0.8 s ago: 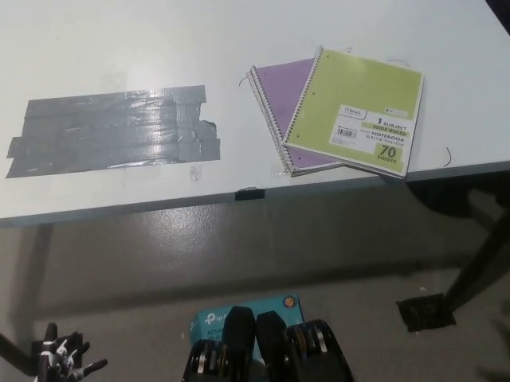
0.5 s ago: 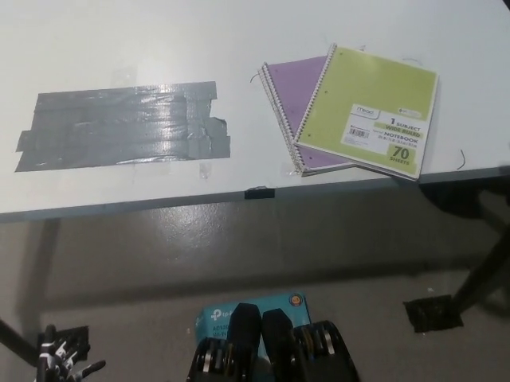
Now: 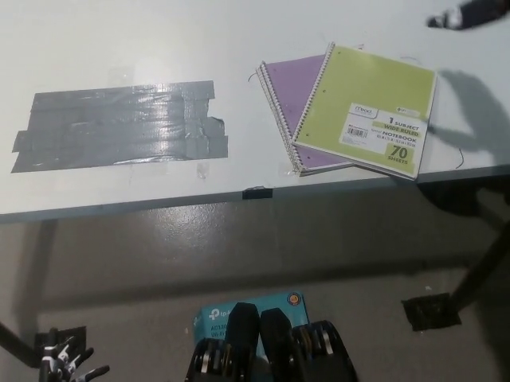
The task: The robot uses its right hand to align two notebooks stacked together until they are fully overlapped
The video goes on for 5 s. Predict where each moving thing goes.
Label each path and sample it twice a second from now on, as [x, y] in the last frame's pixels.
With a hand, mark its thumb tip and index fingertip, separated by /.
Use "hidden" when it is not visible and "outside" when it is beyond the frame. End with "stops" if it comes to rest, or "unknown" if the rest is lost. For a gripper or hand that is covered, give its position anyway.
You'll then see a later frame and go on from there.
green spiral notebook: [368, 107] [368, 107] [368, 107] [368, 107] [375, 110] [382, 113] [379, 115] [374, 116] [363, 117] [347, 116] [339, 112]
right robot hand: [428, 23]/[474, 0] [372, 40]/[414, 0] [340, 95]/[376, 32] [333, 132]/[362, 65] [333, 144]/[361, 89] [334, 153]/[356, 111] [341, 162]/[341, 131] [348, 170]/[340, 139] [343, 175]/[331, 144] [336, 175]/[320, 145] [341, 172]/[319, 144]
left robot hand: [108, 368]/[53, 329] [120, 372]/[67, 334] [135, 375]/[85, 331] [148, 374]/[102, 329] [158, 377]/[120, 331] [165, 380]/[134, 334] [165, 380]/[136, 335] [162, 380]/[135, 336] [163, 380]/[135, 336] [167, 380]/[137, 334] [171, 380]/[142, 331]

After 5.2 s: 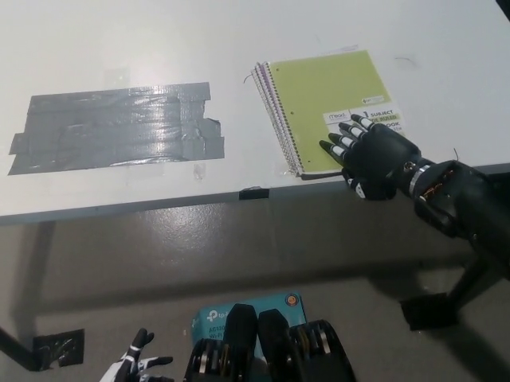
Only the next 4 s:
green spiral notebook: [337, 110] [338, 109] [333, 107] [329, 103] [330, 101] [332, 98] [336, 99] [338, 99] [340, 100]
right robot hand: [344, 170]/[320, 143] [351, 169]/[324, 142] [346, 167]/[320, 140] [341, 164]/[315, 137] [339, 162]/[315, 131] [342, 147]/[311, 99] [341, 101]/[301, 30] outside outside
left robot hand: [173, 380]/[143, 329] [175, 380]/[146, 327] [175, 377]/[147, 327] [176, 378]/[148, 327] [177, 379]/[150, 330] [175, 380]/[147, 337] [171, 380]/[143, 344] [166, 380]/[139, 352] [165, 380]/[137, 354]

